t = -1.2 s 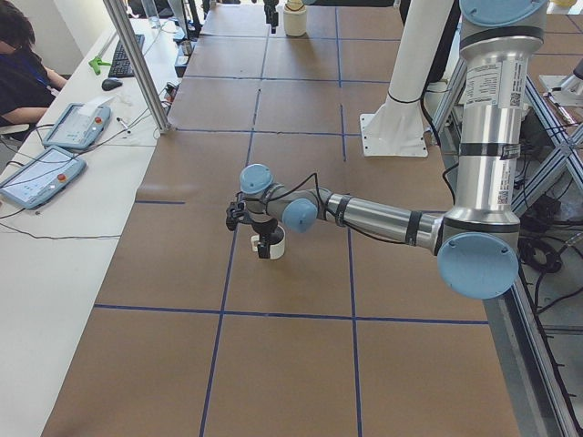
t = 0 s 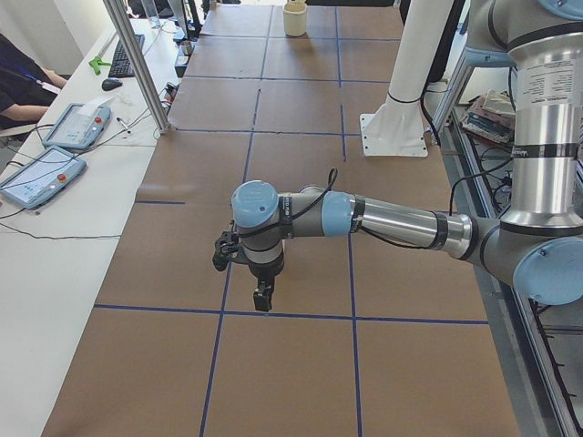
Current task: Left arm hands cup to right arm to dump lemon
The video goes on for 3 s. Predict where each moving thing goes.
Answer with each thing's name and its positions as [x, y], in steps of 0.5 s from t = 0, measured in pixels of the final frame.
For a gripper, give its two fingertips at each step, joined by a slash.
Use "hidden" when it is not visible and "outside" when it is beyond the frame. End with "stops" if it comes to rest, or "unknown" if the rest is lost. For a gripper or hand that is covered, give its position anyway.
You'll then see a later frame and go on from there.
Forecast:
robot's left gripper: [267, 307]/[275, 274] [274, 310]/[281, 278] [276, 312]/[283, 279] [279, 315]/[285, 282] [281, 315]/[287, 282] stops

